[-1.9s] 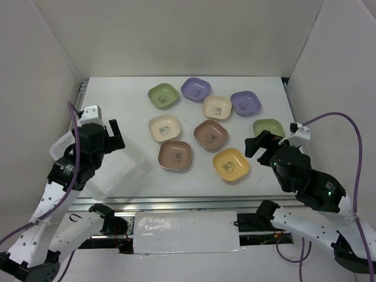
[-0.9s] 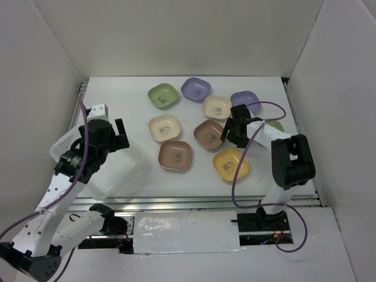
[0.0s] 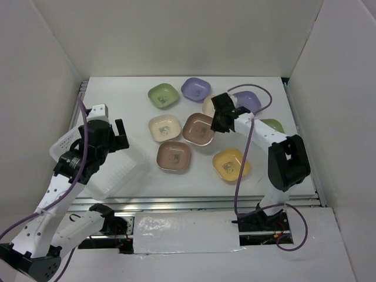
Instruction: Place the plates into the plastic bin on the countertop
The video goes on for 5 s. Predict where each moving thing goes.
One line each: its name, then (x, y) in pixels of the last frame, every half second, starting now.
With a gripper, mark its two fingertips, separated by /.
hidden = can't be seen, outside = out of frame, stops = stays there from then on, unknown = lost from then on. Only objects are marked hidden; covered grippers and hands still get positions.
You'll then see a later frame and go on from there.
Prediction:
brown plate: (199, 129) (151, 122) (120, 143) (108, 163) stops
brown plate: (173, 156) (173, 156) (173, 156) (173, 156) (173, 156) (176, 155) (174, 148) (155, 137) (113, 133) (107, 153) (104, 157)
robot's left gripper: (102, 139)/(124, 136) (102, 137)/(124, 132) (76, 142)/(96, 130) (77, 142)/(97, 130) (83, 141)/(104, 131) (94, 139)/(115, 132) (127, 137)/(145, 136) (145, 142)/(145, 142) (97, 143)/(97, 143) (96, 166)/(96, 166) (102, 173)/(102, 173)
robot's right gripper: (215, 130)/(215, 130) (173, 117)/(173, 117) (135, 137)/(135, 137) (115, 144)/(133, 141) (174, 138)/(194, 139) (190, 161)/(193, 161) (192, 154)/(192, 154) (175, 144)/(175, 144) (199, 147)/(219, 153) (223, 150)/(240, 158) (227, 151)/(244, 158)

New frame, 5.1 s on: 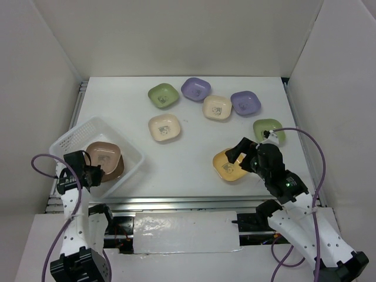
yellow plate: (231, 164) (231, 164) (231, 164) (219, 165) (175, 158) (128, 147) (94, 146) (101, 158) (104, 164) stops
cream plate: (164, 128) (164, 128) (164, 128) (164, 128) (164, 128) (164, 128) (164, 128) (164, 128) (165, 129) (165, 132) (156, 125)
robot's left gripper: (102, 173)/(102, 173) (100, 174)/(101, 154) (89, 150)/(97, 131) (121, 135)/(137, 126) (172, 149)/(185, 152) (153, 140)/(153, 140) (90, 166)/(90, 166) (92, 177)/(94, 156) (86, 157)/(95, 139) (96, 144)/(110, 131) (124, 130)/(140, 124)
robot's right gripper: (227, 152)/(243, 159) (228, 151)/(244, 159) (234, 163)/(248, 176) (232, 173)/(232, 173) (205, 154)/(205, 154) (204, 150)/(222, 157) (217, 152)/(234, 160) (194, 146)/(210, 152) (170, 128)/(183, 134) (182, 141)/(182, 141) (174, 133)/(174, 133)

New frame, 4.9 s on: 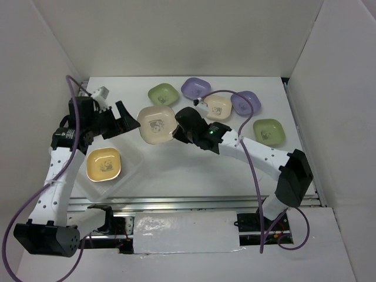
cream plate: (157, 125) (147, 125) (97, 143) (100, 151) (103, 160) (103, 163) stops
green plate: (269, 132) (269, 132) (269, 132) (269, 132) (269, 132) (269, 132) (269, 132) (261, 130) (223, 129) (194, 144) (124, 127)
robot's left gripper: (122, 130)/(138, 124) (138, 130)/(138, 130) (89, 157)/(89, 157) (100, 168)/(100, 168) (98, 173)/(97, 153) (88, 138)/(98, 122) (106, 134)/(119, 126) (122, 135)/(137, 129) (167, 132)/(186, 136) (182, 140)/(183, 140) (122, 133)/(122, 133)
robot's right gripper: (175, 133)/(175, 133) (168, 133)/(171, 135) (192, 139)/(210, 148) (197, 146)/(215, 153) (202, 143)/(220, 150) (267, 135)/(275, 153) (271, 139)/(276, 154) (271, 143)/(271, 143) (234, 139)/(234, 139) (213, 150)/(213, 150) (218, 141)/(233, 150)

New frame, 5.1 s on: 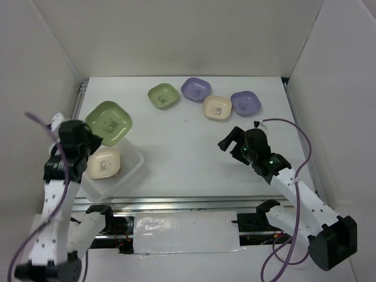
green plate: (108, 123) (98, 147) (100, 152) (102, 158) (103, 162) stops
cream plate: (217, 107) (217, 107) (217, 107) (217, 107) (217, 107) (216, 113) (203, 124) (173, 133) (109, 133) (98, 156) (102, 162)
robot's left gripper: (98, 137)/(98, 137) (87, 163)/(87, 163) (99, 170)/(99, 170) (88, 167)/(88, 146) (93, 143)/(100, 126) (102, 135)/(112, 122) (144, 127)/(160, 122) (166, 134)/(166, 134) (89, 150)/(89, 150) (94, 169)/(94, 166) (91, 169)/(93, 149)
robot's right gripper: (219, 144)/(235, 153) (215, 147)/(230, 155) (218, 149)/(233, 156) (219, 148)/(234, 156) (227, 113)/(238, 126) (224, 119)/(225, 119) (205, 133)/(205, 133) (195, 142)/(196, 142) (209, 142)/(227, 150) (211, 148)/(230, 155) (226, 136)/(243, 146)

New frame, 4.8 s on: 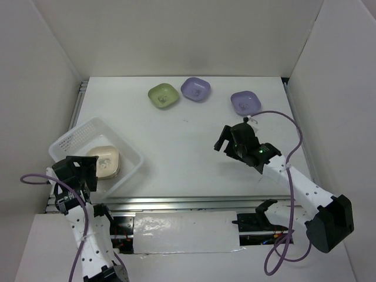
purple plate: (246, 103) (246, 103) (246, 103) (244, 114) (219, 129) (217, 133) (86, 130) (98, 148) (101, 160) stops
robot's left gripper: (96, 177)/(96, 157) (90, 143)/(100, 129) (99, 132)/(113, 121) (151, 122)/(170, 121) (187, 116)/(204, 120) (201, 129)/(201, 129) (74, 146)/(74, 146) (100, 168)/(100, 168) (98, 174)/(97, 155) (110, 112)/(122, 97) (143, 99)/(158, 90)
robot's right gripper: (216, 145)/(234, 153) (243, 125)/(253, 139) (249, 106)/(255, 120) (252, 123)/(252, 123) (231, 136)/(231, 136) (223, 135)/(238, 143) (220, 150)/(235, 159) (213, 147)/(229, 154) (214, 147)/(229, 153) (215, 142)/(229, 150) (215, 142)/(230, 151)

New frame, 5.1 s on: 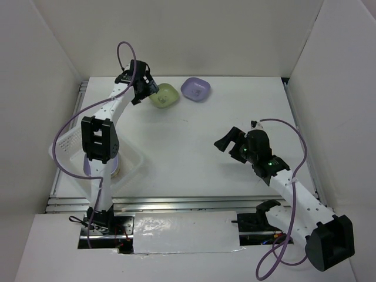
green plate: (163, 95) (163, 95) (157, 88) (127, 83) (90, 145) (100, 158) stops
robot's left gripper: (141, 101)/(156, 92) (148, 106)/(160, 97) (153, 105)/(153, 105) (103, 90)/(103, 90) (95, 161)/(95, 161) (95, 169)/(91, 149) (142, 114)/(158, 102) (167, 107)/(180, 97) (182, 102)/(191, 91) (186, 99)/(186, 99) (179, 93)/(179, 93)
robot's right gripper: (215, 143)/(229, 151) (213, 148)/(227, 155) (212, 148)/(227, 155) (211, 150)/(225, 156) (208, 152)/(222, 157) (208, 152)/(222, 157) (216, 141)/(230, 151) (226, 139)/(240, 149) (225, 145)/(239, 153) (228, 145)/(243, 152) (229, 145)/(243, 152)

